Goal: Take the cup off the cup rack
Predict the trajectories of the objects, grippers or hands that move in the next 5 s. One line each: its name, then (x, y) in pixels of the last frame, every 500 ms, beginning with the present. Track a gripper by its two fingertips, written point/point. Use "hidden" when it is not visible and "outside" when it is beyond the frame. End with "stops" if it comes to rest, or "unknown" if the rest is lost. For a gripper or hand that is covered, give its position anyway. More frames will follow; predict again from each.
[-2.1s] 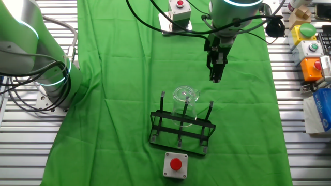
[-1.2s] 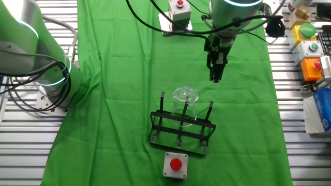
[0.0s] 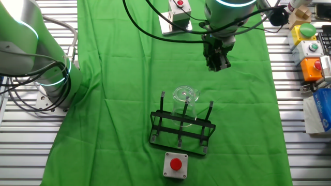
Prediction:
gripper: (210, 64)/(213, 70) (211, 67)/(211, 67) (211, 67)/(211, 67) (213, 68)/(213, 68) (226, 76)/(226, 76) (236, 83)/(236, 83) (239, 82)/(239, 82) (233, 66)/(233, 66) (225, 57)/(225, 57) (213, 55)/(213, 55) (206, 53)/(206, 53)

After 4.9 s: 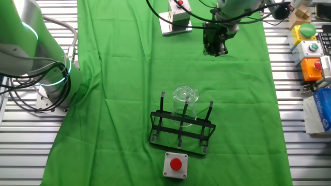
gripper: (206, 53)/(206, 53) (205, 53)/(205, 53) (205, 54)/(205, 54) (204, 53)/(204, 53) (191, 45)/(194, 50) (184, 50)/(196, 60) (175, 67)/(190, 77) (171, 73)/(187, 81) (172, 72)/(187, 82) (171, 70)/(189, 83) (171, 69)/(189, 83)

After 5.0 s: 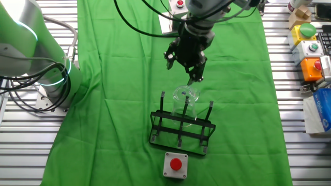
gripper: (171, 69)/(189, 83) (170, 82)/(191, 94) (177, 86)/(199, 97) (177, 88)/(199, 97) (177, 88)/(200, 97) (174, 83)/(202, 95) (167, 89)/(196, 98) (168, 92)/(196, 101) (170, 91)/(198, 99) stops

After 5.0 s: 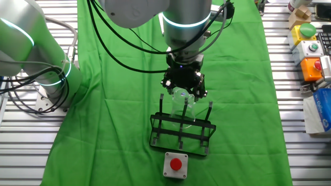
clear glass cup: (184, 107) (186, 104) (187, 100) (189, 96) (195, 79) (198, 75) (200, 80) (201, 85) (201, 86) (201, 88) (201, 91)
gripper: (172, 92)/(196, 99) (174, 93)/(195, 100) (177, 89)/(198, 98) (180, 76)/(202, 86) (186, 58)/(208, 70) (192, 50)/(211, 65) (197, 61)/(214, 77) (196, 68)/(213, 83) (195, 69)/(214, 83) (195, 71)/(214, 84) (194, 73)/(215, 83)

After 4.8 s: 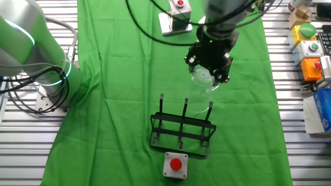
clear glass cup: (201, 90) (201, 91) (204, 85) (209, 76) (211, 71) (211, 72) (210, 74) (210, 73) (213, 70) (218, 66) (219, 61)
gripper: (194, 72)/(214, 84) (194, 73)/(215, 83) (194, 71)/(215, 82) (203, 58)/(222, 68) (204, 53)/(223, 60) (204, 54)/(222, 61) (205, 56)/(222, 63) (204, 57)/(221, 63) (205, 54)/(220, 61) stops

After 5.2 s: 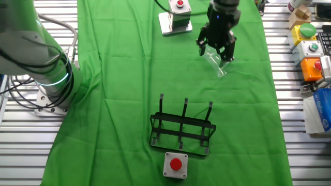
gripper: (204, 55)/(222, 67) (214, 55)/(229, 69) (219, 54)/(230, 68) (220, 52)/(229, 68) (222, 52)/(228, 68) (221, 51)/(226, 68) (225, 52)/(230, 69) (232, 52)/(237, 68) (233, 50)/(238, 66) (232, 47)/(236, 62) (232, 52)/(233, 62)

